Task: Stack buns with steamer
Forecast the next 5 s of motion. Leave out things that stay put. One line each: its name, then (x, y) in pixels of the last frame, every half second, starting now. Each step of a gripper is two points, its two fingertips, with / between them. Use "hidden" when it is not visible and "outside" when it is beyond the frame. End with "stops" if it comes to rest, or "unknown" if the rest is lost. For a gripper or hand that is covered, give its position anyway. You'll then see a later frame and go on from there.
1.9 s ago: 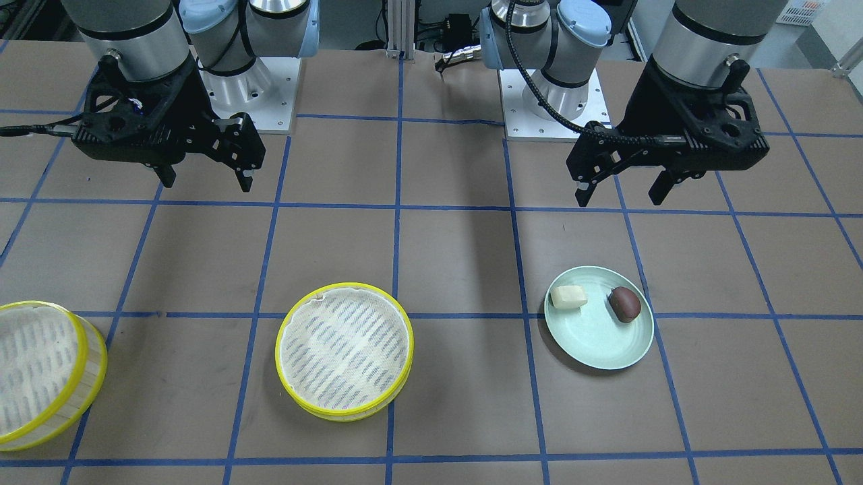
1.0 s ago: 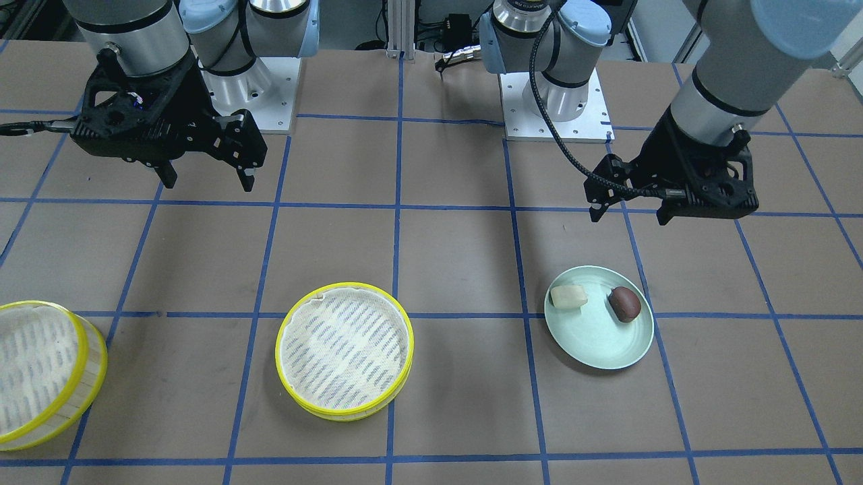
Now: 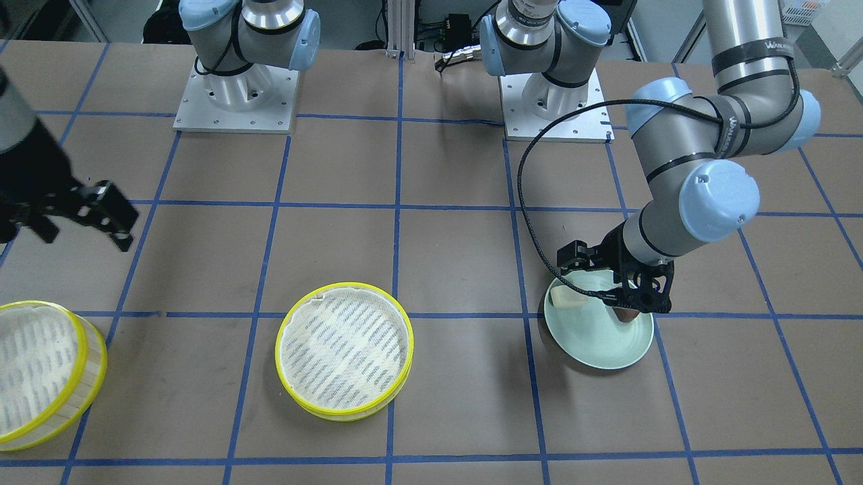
white bun: (569, 298) (569, 298) (570, 300) (573, 307) (577, 314) (489, 325) (422, 336) (404, 346) (385, 356) (383, 359) hidden
yellow-rimmed steamer tray: (27, 375) (27, 375) (27, 375) (27, 375) (27, 375) (25, 378) (37, 377) (69, 371) (101, 364) (226, 355) (274, 350)
robot's left gripper: (613, 278)/(565, 272) (604, 290)/(563, 285) (595, 292)/(559, 289) (585, 295)/(571, 295) (587, 306)/(578, 306) (499, 321)/(493, 322) (397, 321)/(391, 322) (388, 321)/(369, 323) (426, 325)/(377, 330) (553, 333)/(500, 341) (648, 319)/(596, 328)
robot's right gripper: (87, 259)/(17, 251) outside outside outside outside outside outside outside (22, 343)/(16, 342) (149, 324)/(143, 323) (266, 336)/(261, 334)

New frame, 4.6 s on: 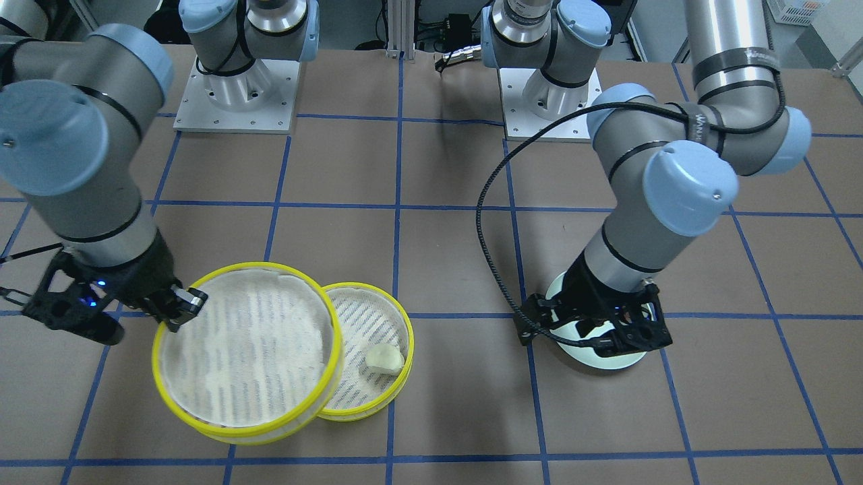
brown bun: hidden hidden hidden (623, 303) (620, 303) (616, 303) (605, 315) (557, 325) (484, 324) (411, 324) (374, 330)
yellow-rimmed steamer tray: (248, 353) (280, 350) (311, 346) (336, 343) stops
robot's left gripper: (572, 331)/(520, 338) (659, 317)/(607, 326) (663, 312)/(613, 314) (647, 301)/(600, 303) (639, 299)/(595, 300) (627, 304)/(603, 305) (619, 312)/(610, 313) (560, 320)/(554, 321) (464, 317)/(458, 318) (386, 320)/(380, 321) (385, 327)/(357, 331)
robot's right gripper: (174, 324)/(168, 323) (273, 336)/(268, 335) (274, 326)/(270, 324) (276, 319)/(271, 317) (277, 313)/(273, 311) (280, 313)/(267, 309) (293, 312)/(240, 293) (258, 257)/(198, 239) (215, 174)/(146, 160) (231, 167)/(162, 158) (231, 172)/(159, 167)

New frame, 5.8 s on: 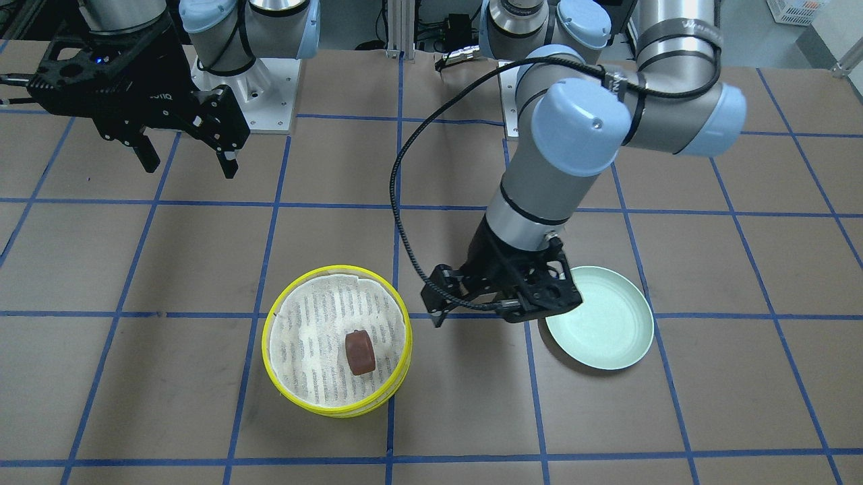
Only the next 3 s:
robot's left gripper: (492, 308)/(436, 319) (616, 253)/(552, 264) (673, 181)/(606, 191) (649, 158)/(584, 164) (650, 161)/(585, 166) (663, 171)/(600, 178) (672, 175)/(608, 183)

